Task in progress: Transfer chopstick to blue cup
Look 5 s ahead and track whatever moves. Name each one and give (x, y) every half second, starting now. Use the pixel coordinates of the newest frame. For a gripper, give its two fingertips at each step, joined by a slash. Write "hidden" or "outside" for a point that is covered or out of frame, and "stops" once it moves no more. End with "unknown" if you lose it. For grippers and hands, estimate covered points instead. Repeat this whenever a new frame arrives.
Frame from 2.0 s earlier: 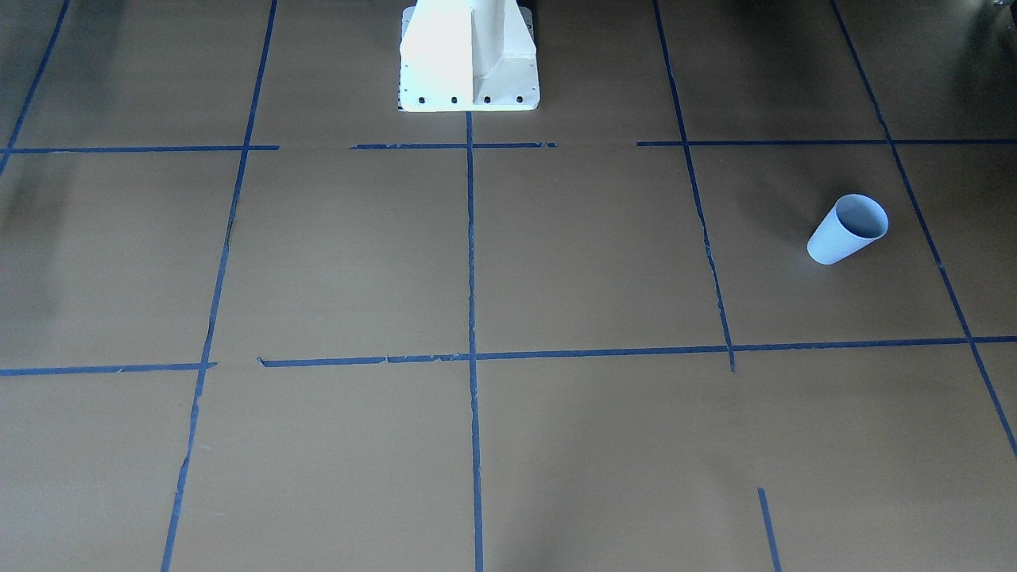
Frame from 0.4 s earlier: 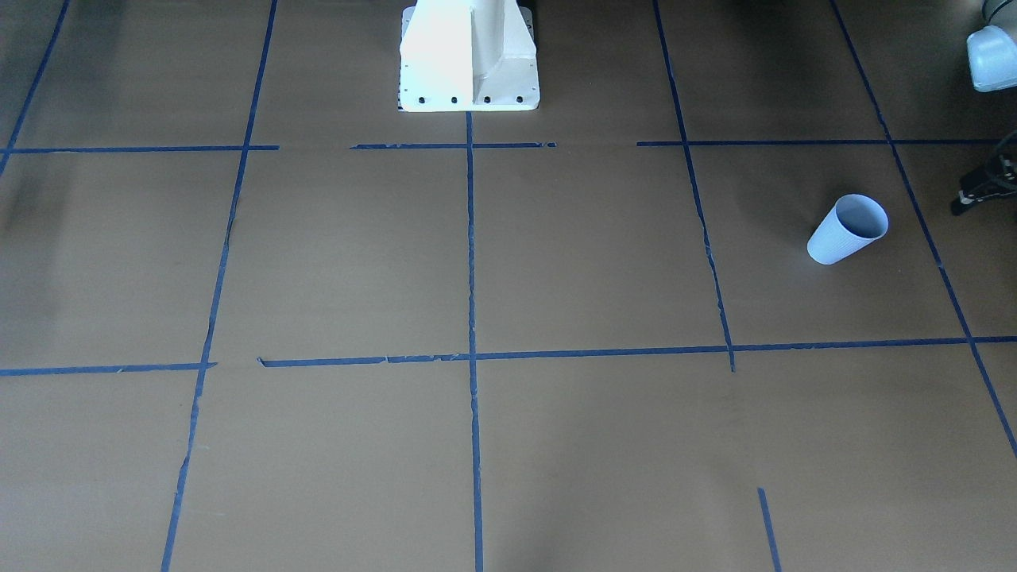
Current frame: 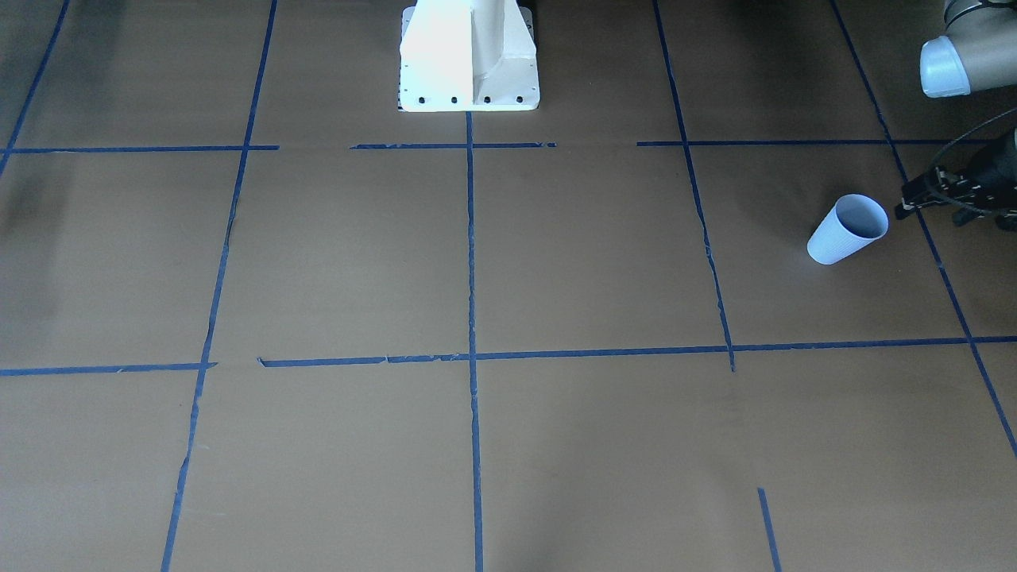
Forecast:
blue cup: (847, 229) (847, 229) (845, 230) (814, 235) (661, 234) (508, 234) (488, 233) (483, 231) stops
robot's left gripper: (953, 221)/(899, 215) (915, 221)/(864, 215) (895, 223)/(861, 219) (855, 234)/(853, 234) (657, 237)/(655, 238) (521, 224)/(519, 225) (502, 219)/(500, 219) (498, 212)/(492, 212) (514, 201)/(469, 200) (529, 204)/(473, 204) (531, 205)/(475, 206)

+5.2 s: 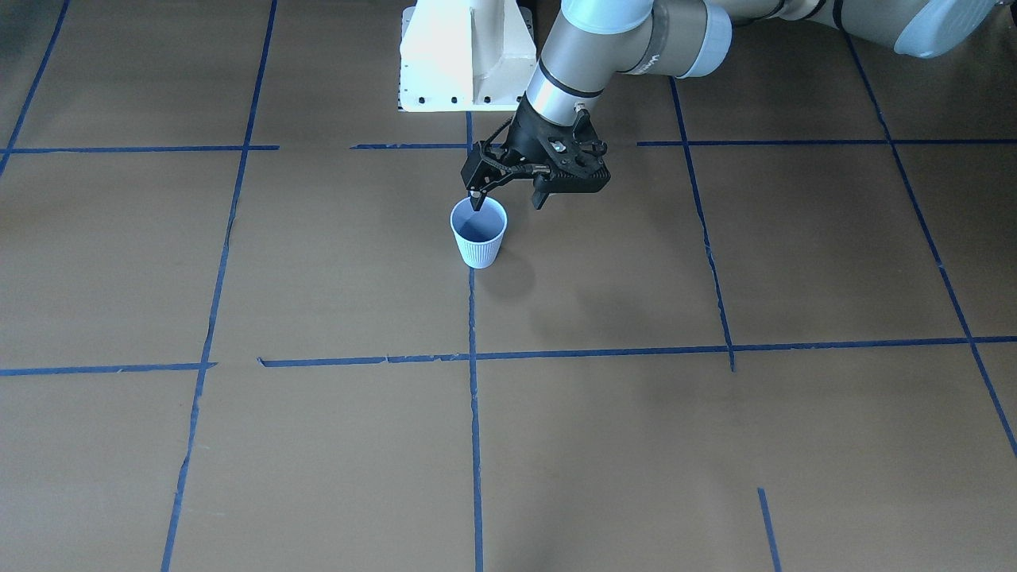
pink chopstick: hidden hidden hidden hidden hidden hidden hidden (3, 245) (157, 229) (324, 211) (439, 201)
robot's left gripper: (532, 206)/(476, 207) (535, 205)/(479, 205) (536, 204)/(480, 205) (537, 204)/(481, 204) (541, 208)/(485, 209) (543, 211)/(487, 212) (545, 213)/(489, 214) (557, 220)/(500, 222) (591, 244)/(533, 247) (607, 256)/(549, 259) (607, 267)/(550, 270)
robot's right gripper: outside outside outside outside outside outside outside outside (105, 245)/(101, 247) (363, 226)/(358, 228) (419, 207)/(414, 210)

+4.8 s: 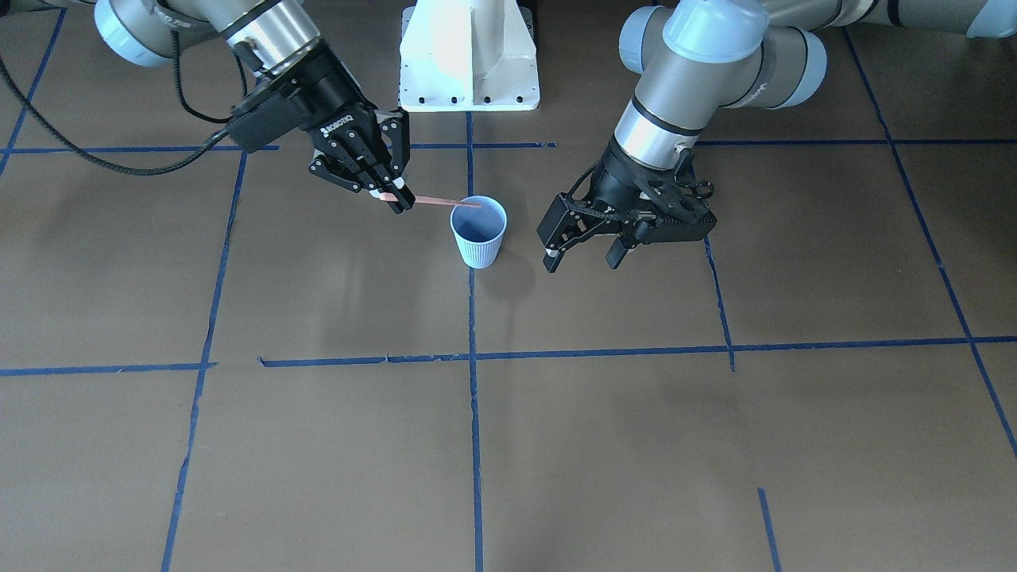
pink chopstick: (431, 200) (454, 202) (471, 200) (482, 193) stops
robot's left gripper: (606, 264)/(549, 267) (608, 268)/(552, 271) (616, 272)/(559, 274) (690, 284)/(632, 281) (850, 286)/(790, 275) outside/(950, 254) outside outside outside outside outside
robot's right gripper: (408, 207)/(403, 210) (437, 203)/(430, 205) (462, 183)/(417, 200) (360, 193)/(299, 214) (74, 234)/outside outside outside outside outside outside outside

